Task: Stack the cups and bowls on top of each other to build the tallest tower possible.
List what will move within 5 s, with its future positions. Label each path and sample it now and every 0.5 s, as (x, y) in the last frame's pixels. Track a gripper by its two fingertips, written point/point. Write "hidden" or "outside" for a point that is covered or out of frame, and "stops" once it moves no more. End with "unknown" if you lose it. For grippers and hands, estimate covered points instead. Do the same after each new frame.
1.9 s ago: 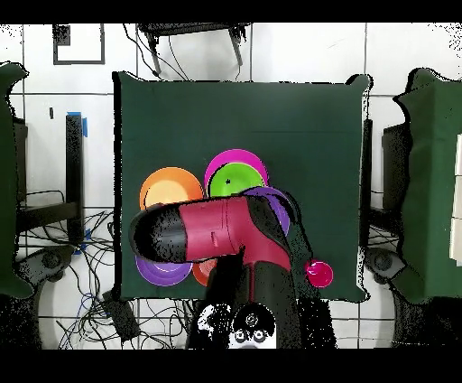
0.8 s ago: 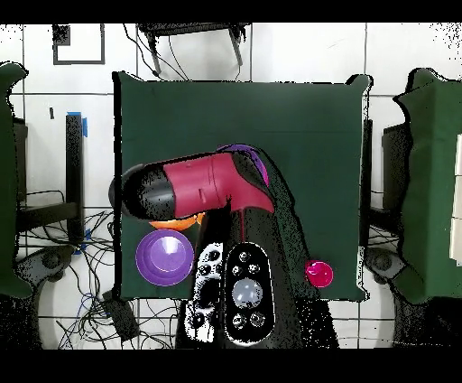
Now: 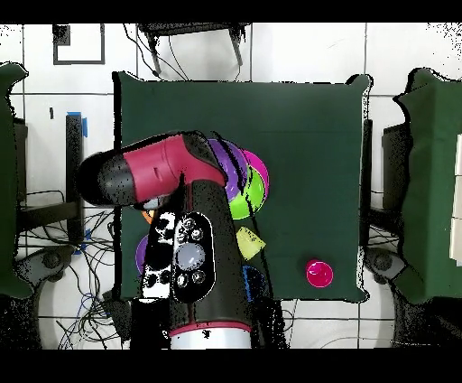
purple plastic plate: (212, 174) (212, 187) (217, 198) (219, 202) (225, 198) (234, 197) (240, 200) (237, 200) (236, 203) (237, 222) (233, 223)
green plastic bowl: (236, 191) (236, 191) (236, 191) (236, 191) (236, 191) (236, 191) (236, 191) (236, 191) hidden (240, 220) (237, 221)
gripper: (184, 174)/(184, 174) (184, 189)/(184, 189) (190, 201)/(190, 201) (191, 201)/(191, 201) (197, 191)/(197, 191) (207, 191)/(207, 191) (213, 191)/(213, 191) (209, 192)/(209, 192) (210, 196)/(210, 196) (215, 207)/(215, 207) (210, 207)/(210, 207)

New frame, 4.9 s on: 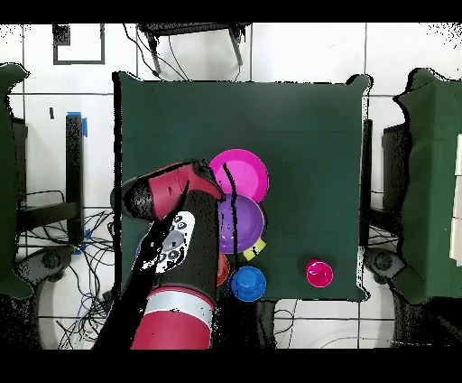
purple plastic plate: (233, 223) (233, 221) (237, 210) (235, 199) (231, 194) (227, 187) (197, 156) (184, 134) (202, 128) (215, 126) (234, 138)
green plastic bowl: (237, 221) (236, 219) (239, 207) (237, 195) (233, 190) (230, 184) (207, 160) (201, 134) (203, 137) (203, 142) (205, 141)
pink plastic plate: (237, 181) (238, 178) (240, 165) (240, 153) (240, 148) (240, 146) (240, 145) (243, 145) (247, 147) stops
gripper: (210, 207)/(210, 207) (211, 205)/(211, 205) (214, 194)/(214, 194) (210, 186)/(210, 186) (205, 185)/(205, 185) (202, 181)/(202, 181) (175, 155)/(175, 155) (154, 138)/(154, 138) (179, 133)/(179, 133) (189, 132)/(189, 132) (195, 132)/(195, 132)

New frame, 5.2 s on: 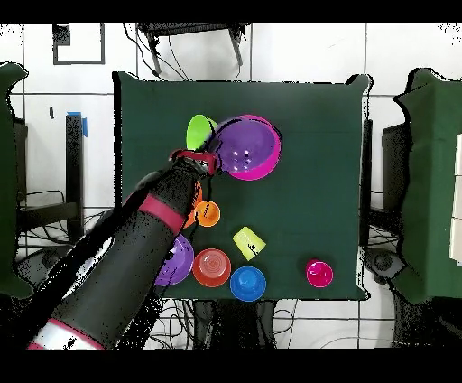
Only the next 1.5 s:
purple plastic plate: (244, 146) (269, 200) (282, 221) (282, 221)
yellow plastic cup: (249, 244) (248, 245) (241, 252) (242, 252)
gripper: (213, 139)/(213, 139) (248, 181)/(252, 183) (221, 196)/(234, 201) (188, 189)/(202, 194)

